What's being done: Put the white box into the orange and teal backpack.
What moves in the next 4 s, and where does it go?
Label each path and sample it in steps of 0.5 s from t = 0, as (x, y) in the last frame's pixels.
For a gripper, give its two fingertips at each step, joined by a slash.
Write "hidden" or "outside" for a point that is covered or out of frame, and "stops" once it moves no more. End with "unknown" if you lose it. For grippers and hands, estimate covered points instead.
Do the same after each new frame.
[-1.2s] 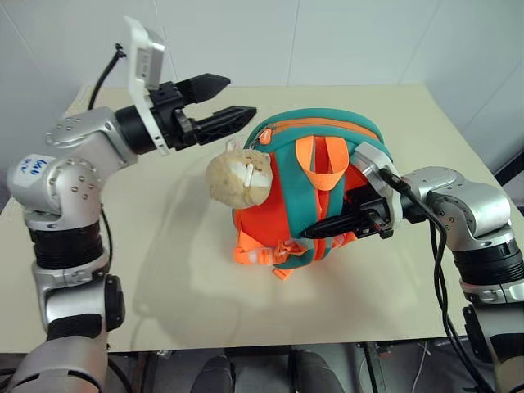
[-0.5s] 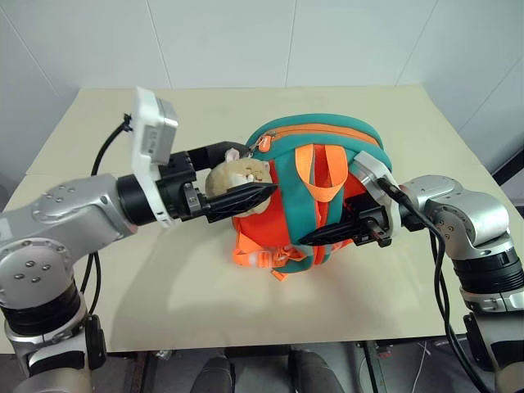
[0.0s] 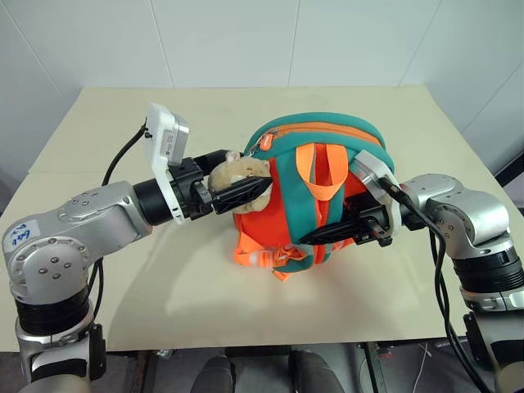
orange and teal backpack: (310, 188) (308, 189) (302, 189) (291, 188) (280, 186) (285, 187) (290, 188) stops
beige plush hamster charm: (240, 183) (220, 178) (203, 185) (194, 210) (186, 234) (194, 221) (204, 206) (203, 212) (202, 218)
left gripper: (242, 155)/(273, 179) (222, 155)/(245, 168) (206, 165)/(224, 173) (198, 191)/(212, 199) (191, 218)/(201, 225) (186, 195)/(203, 206) (172, 174)/(195, 188) (136, 170)/(158, 190) (100, 166)/(120, 191)
right gripper: (308, 224)/(299, 241) (308, 224)/(300, 239) (308, 224)/(300, 239) (308, 225)/(300, 241) (308, 226)/(300, 242) (307, 222)/(299, 245) (306, 214)/(300, 251) (339, 189)/(334, 222) (372, 165)/(367, 192)

